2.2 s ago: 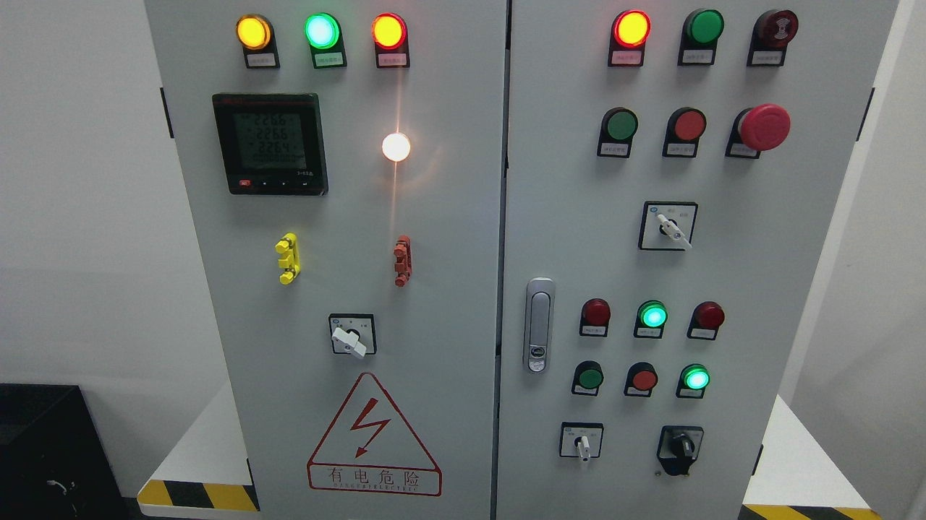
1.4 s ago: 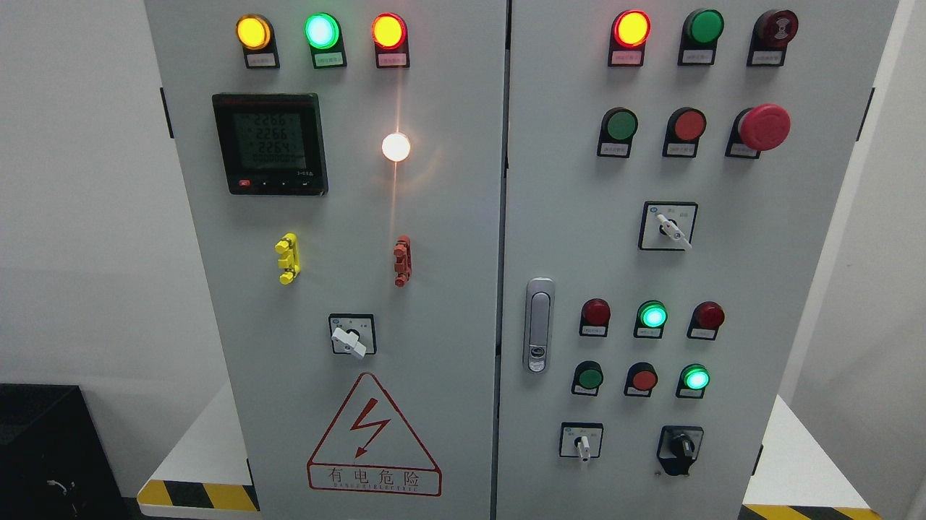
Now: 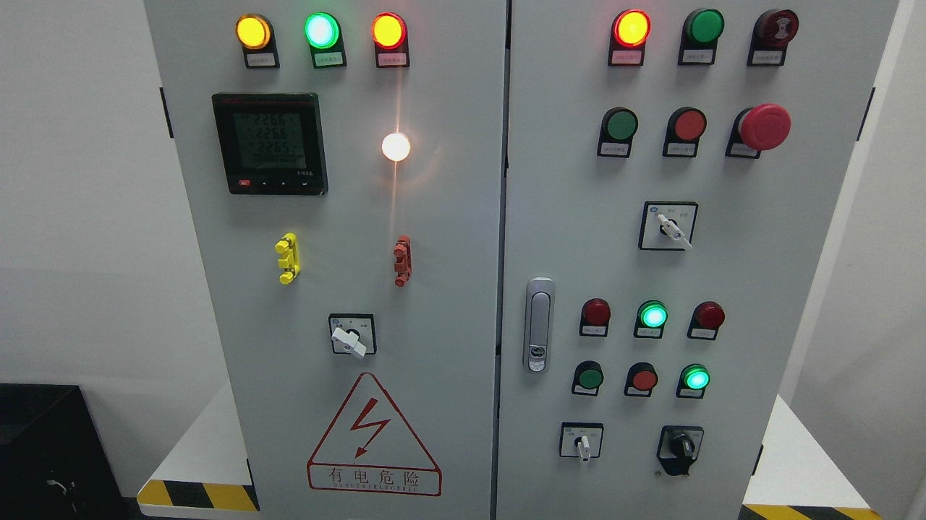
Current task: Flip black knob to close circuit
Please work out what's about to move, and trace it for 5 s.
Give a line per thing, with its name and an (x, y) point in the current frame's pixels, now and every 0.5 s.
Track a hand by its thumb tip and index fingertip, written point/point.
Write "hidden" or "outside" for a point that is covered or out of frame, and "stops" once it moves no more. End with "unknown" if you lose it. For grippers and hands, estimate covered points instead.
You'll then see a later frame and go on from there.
right robot hand: outside outside outside outside outside outside (645, 514)/(703, 510) (655, 504)/(713, 502) (663, 489)/(721, 487) (665, 476)/(723, 475) (666, 464)/(723, 464)

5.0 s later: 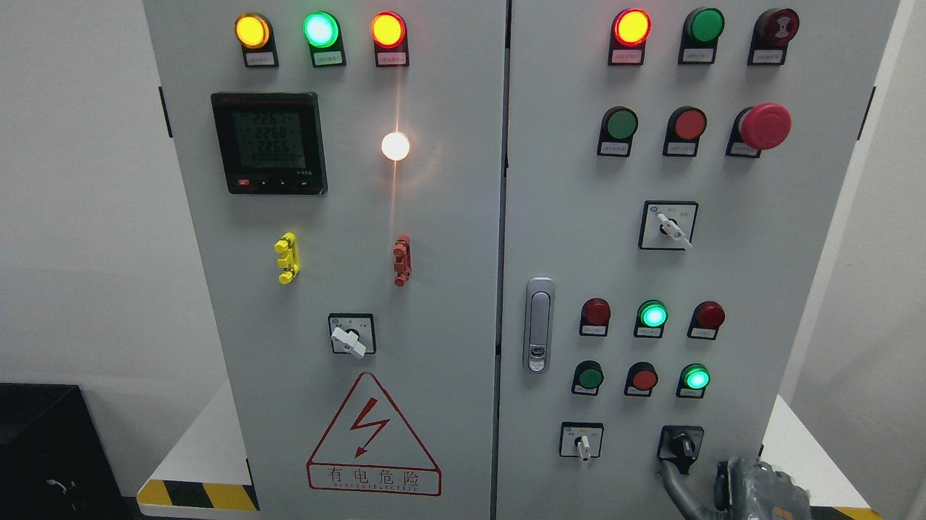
right robot hand: (666, 464)/(723, 464) (666, 461)/(724, 463) (666, 458)/(725, 463) (666, 456)/(725, 462) (667, 457)/(728, 462) (673, 460)/(733, 462) (680, 464)/(739, 462) stops

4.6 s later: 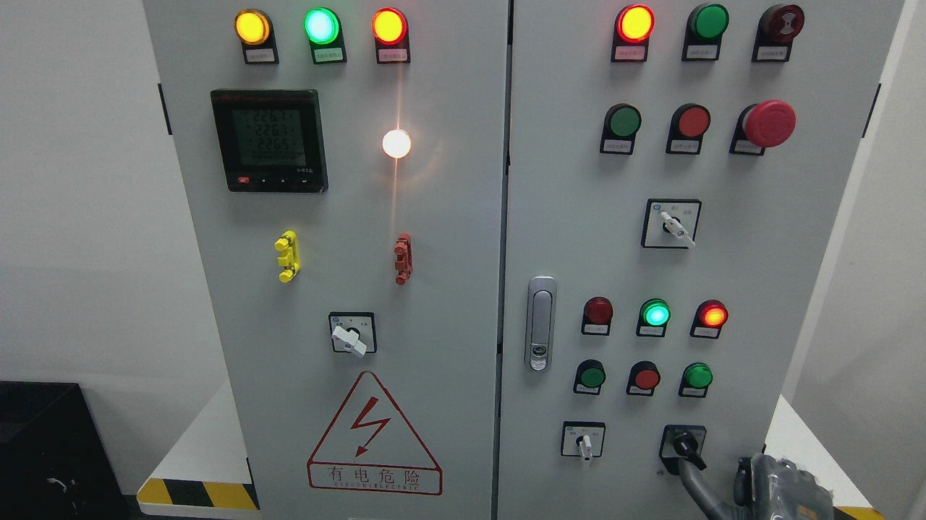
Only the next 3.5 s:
right robot hand: (684, 462)/(745, 461) (679, 459)/(739, 458) (676, 463)/(733, 463) (673, 467)/(728, 468) (673, 484)/(721, 483) (674, 504)/(714, 500) (676, 517)/(715, 515) (688, 503)/(746, 519)

